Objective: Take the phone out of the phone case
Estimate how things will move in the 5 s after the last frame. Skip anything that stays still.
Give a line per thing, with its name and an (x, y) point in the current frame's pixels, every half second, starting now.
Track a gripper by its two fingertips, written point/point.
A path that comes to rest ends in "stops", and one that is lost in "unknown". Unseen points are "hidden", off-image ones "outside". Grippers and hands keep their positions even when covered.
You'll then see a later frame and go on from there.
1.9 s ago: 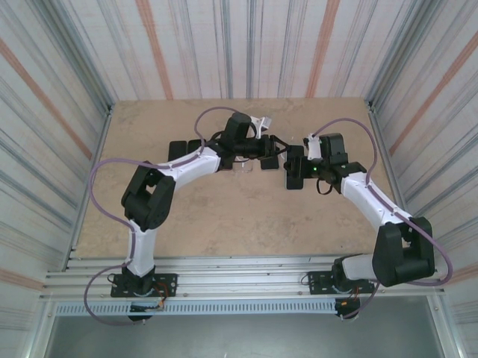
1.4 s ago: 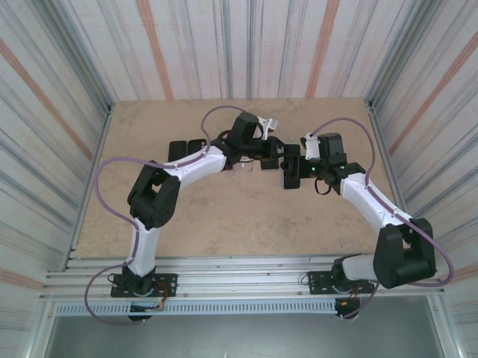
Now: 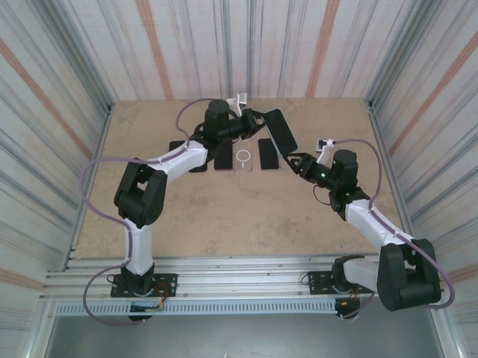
black phone: (281, 131) (283, 123) (286, 120) (287, 120) (289, 121) (289, 119) (287, 117) (276, 118) (265, 118) (256, 119) (254, 124)
light blue phone case: (281, 132) (283, 123) (286, 120) (287, 120) (289, 121) (289, 119) (287, 118) (276, 118) (265, 118) (256, 119) (254, 124)
robot's left gripper: (269, 118)/(270, 117) (272, 109)/(272, 107) (269, 107)/(270, 106) (272, 110)/(272, 108) (272, 111)/(272, 109) (271, 110)/(271, 108) (272, 108)/(272, 106) (270, 107)/(270, 105) (253, 97)/(254, 96) (249, 103)/(249, 104) (249, 108)/(249, 109)
robot's right gripper: (284, 156)/(290, 160) (287, 143)/(288, 145) (288, 140)/(288, 141) (283, 144)/(284, 144) (287, 141)/(288, 141) (285, 141)/(286, 141) (288, 142)/(288, 142) (288, 140)/(290, 140) (282, 145)/(286, 141) (266, 152)/(267, 146) (260, 159)/(260, 154)

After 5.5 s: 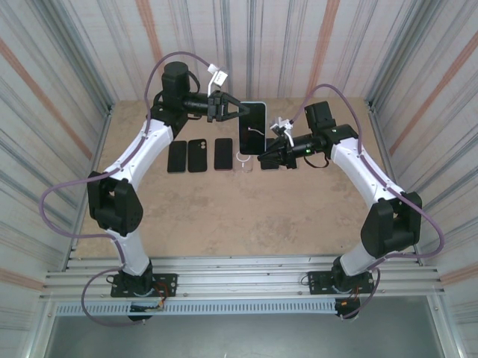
black phone: (252, 128) (253, 128) (255, 130) (258, 132) (260, 130) (260, 117) (263, 110) (264, 113) (265, 116) (268, 118) (269, 119)
light blue phone case: (252, 128) (253, 128) (255, 130) (258, 132) (260, 131) (260, 118) (263, 112) (264, 115) (265, 118) (268, 120) (269, 122)
robot's left gripper: (249, 110)/(248, 111) (248, 110)/(248, 111) (250, 111)/(250, 111) (255, 113)/(255, 114) (257, 111)/(257, 111) (251, 98)/(251, 97) (251, 96)/(251, 94) (249, 101)/(249, 93) (243, 126)/(245, 112) (268, 145)/(271, 132) (270, 142)/(271, 130)
robot's right gripper: (258, 159)/(258, 157) (259, 156)/(259, 154) (261, 155)/(261, 153) (262, 155)/(263, 153) (262, 148)/(263, 143) (266, 135)/(268, 133) (267, 120)/(267, 121) (266, 121)/(266, 121) (269, 123)/(269, 124) (272, 126)/(272, 127) (273, 128)/(273, 129)

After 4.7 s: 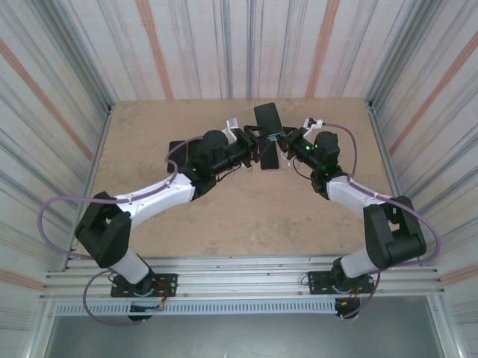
black phone: (269, 119) (269, 120) (267, 124) (270, 119) (270, 121) (279, 122) (296, 136) (313, 151) stops
light blue phone case: (269, 122) (270, 122) (267, 127) (270, 122) (275, 122) (307, 125) (323, 131) (340, 138) (338, 142) (336, 145) (337, 148)
robot's left gripper: (269, 141)/(271, 129) (270, 140)/(271, 128) (268, 137)/(268, 125) (269, 130)/(269, 128) (270, 132)/(270, 130) (278, 133)/(278, 131) (297, 146)/(297, 145) (312, 158)/(313, 157) (315, 156)/(316, 154) (315, 159)/(318, 153) (311, 165)/(319, 156)
robot's right gripper: (272, 127)/(272, 128) (272, 128)/(272, 129) (269, 132)/(269, 133) (271, 128)/(272, 129) (278, 131)/(279, 132) (308, 132)/(309, 132) (337, 140)/(338, 141) (342, 143)/(343, 144) (340, 147)/(341, 148) (339, 151)/(339, 152) (339, 152)/(340, 153)

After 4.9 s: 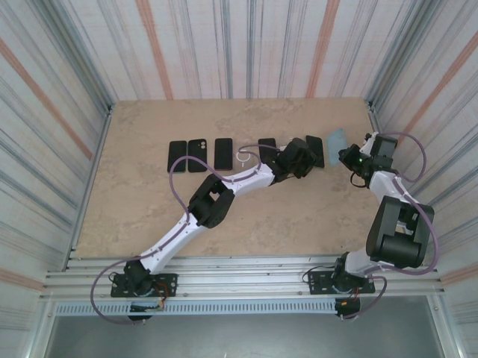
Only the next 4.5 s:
robot's left gripper: (312, 165)/(319, 156) (310, 167)/(320, 157) (307, 168)/(318, 159) (311, 158)/(323, 148) (310, 156)/(321, 147) (297, 143)/(312, 135) (236, 143)/(258, 143) (169, 166)/(193, 167) (155, 162)/(180, 164) (148, 167)/(173, 169)
robot's right gripper: (339, 152)/(340, 153) (338, 156)/(339, 157) (340, 159)/(341, 159) (337, 152)/(341, 156) (340, 153)/(346, 160) (333, 150)/(346, 158) (310, 155)/(331, 161) (318, 173)/(342, 176) (315, 166)/(338, 168) (316, 163)/(339, 165)

